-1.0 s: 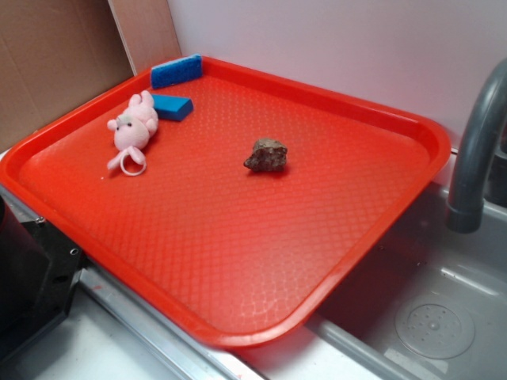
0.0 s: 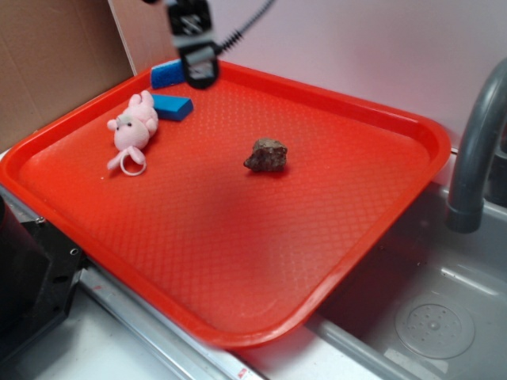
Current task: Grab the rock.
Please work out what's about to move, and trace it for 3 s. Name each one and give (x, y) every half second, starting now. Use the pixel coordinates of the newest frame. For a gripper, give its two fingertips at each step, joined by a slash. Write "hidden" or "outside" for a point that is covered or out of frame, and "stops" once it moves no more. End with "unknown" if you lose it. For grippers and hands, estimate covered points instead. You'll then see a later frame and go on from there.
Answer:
brown rock: (267, 156) (267, 156) (267, 156) (267, 156) (254, 136) (210, 83) (162, 46)
robot's right gripper: (206, 49)/(213, 82) (270, 83)/(259, 129) (274, 93)/(263, 137) (298, 143)/(288, 183) (295, 152)/(288, 176) (243, 73)/(239, 99) (134, 37)/(152, 53)

